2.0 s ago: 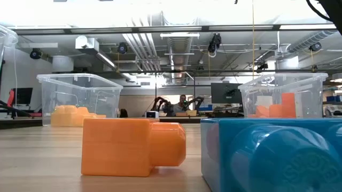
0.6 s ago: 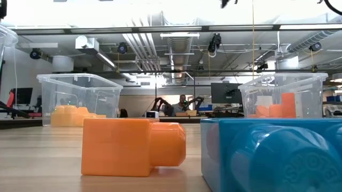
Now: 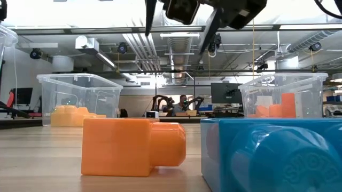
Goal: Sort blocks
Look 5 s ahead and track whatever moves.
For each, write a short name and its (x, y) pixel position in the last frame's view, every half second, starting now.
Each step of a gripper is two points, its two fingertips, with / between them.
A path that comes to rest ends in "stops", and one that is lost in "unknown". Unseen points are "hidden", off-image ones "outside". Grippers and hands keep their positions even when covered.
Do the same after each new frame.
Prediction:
orange toy block: (133, 147) (133, 147) (136, 133) (140, 120) (150, 95) (186, 39) (222, 47) (244, 61) (262, 78) (269, 97) (274, 112)
right gripper: (147, 36)/(200, 54) (111, 82)/(175, 99) (113, 91)/(164, 101) (115, 100)/(154, 104) (126, 92)/(152, 91) (175, 33)/(186, 34) (212, 45)/(221, 42) (237, 56)/(246, 53) (248, 62)/(260, 59) (226, 36)/(229, 28) (208, 15)/(205, 3)

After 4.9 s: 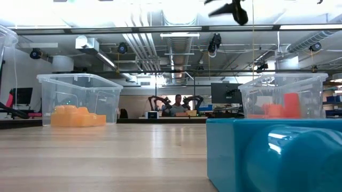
left gripper: outside outside outside outside (266, 55)/(256, 45) (270, 64)/(261, 52) (284, 59)/(276, 47) (300, 53)/(295, 42) (312, 89)/(315, 78) (323, 125)/(334, 115) (325, 130)/(340, 146)

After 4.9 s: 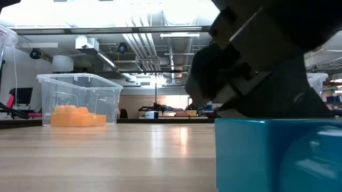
blue toy block: (283, 157) (270, 144) hidden hidden hidden hidden hidden hidden hidden hidden hidden
left gripper: (329, 133)/(341, 149) (311, 118)/(335, 134) outside outside outside outside outside outside outside outside outside
right gripper: outside outside outside outside outside (209, 7)/(213, 0) (208, 16)/(211, 6) (203, 29)/(206, 21) (244, 34)/(251, 27) (284, 40)/(296, 33) (325, 45)/(341, 39)

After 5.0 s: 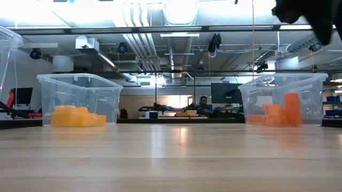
yellow toy block: hidden hidden hidden hidden (322, 45) (199, 4) (132, 19) (104, 43) (103, 53) (102, 63) (97, 76)
right gripper: (325, 45)/(341, 39) outside outside outside (313, 37)/(334, 29) (192, 2)/(206, 0) (127, 15)/(122, 10) (99, 39)/(95, 37) (98, 51)/(93, 48) (96, 62)/(91, 60) (93, 70)/(88, 69)

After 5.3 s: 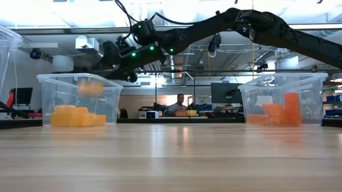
yellow toy block: (90, 87) (91, 114) stops
right gripper: (88, 74)/(83, 71) (121, 40)/(112, 29) outside outside outside outside outside outside outside outside outside

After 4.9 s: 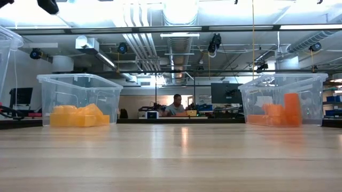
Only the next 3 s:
left gripper: outside outside (77, 7)/(52, 0) (80, 16)/(57, 7) (85, 32)/(65, 20) (88, 41)/(69, 28) (89, 45)/(70, 32)
right gripper: outside outside (273, 9)/(297, 0) (271, 19)/(292, 8) (267, 35)/(285, 20) (266, 42)/(283, 26) (266, 42)/(283, 26)

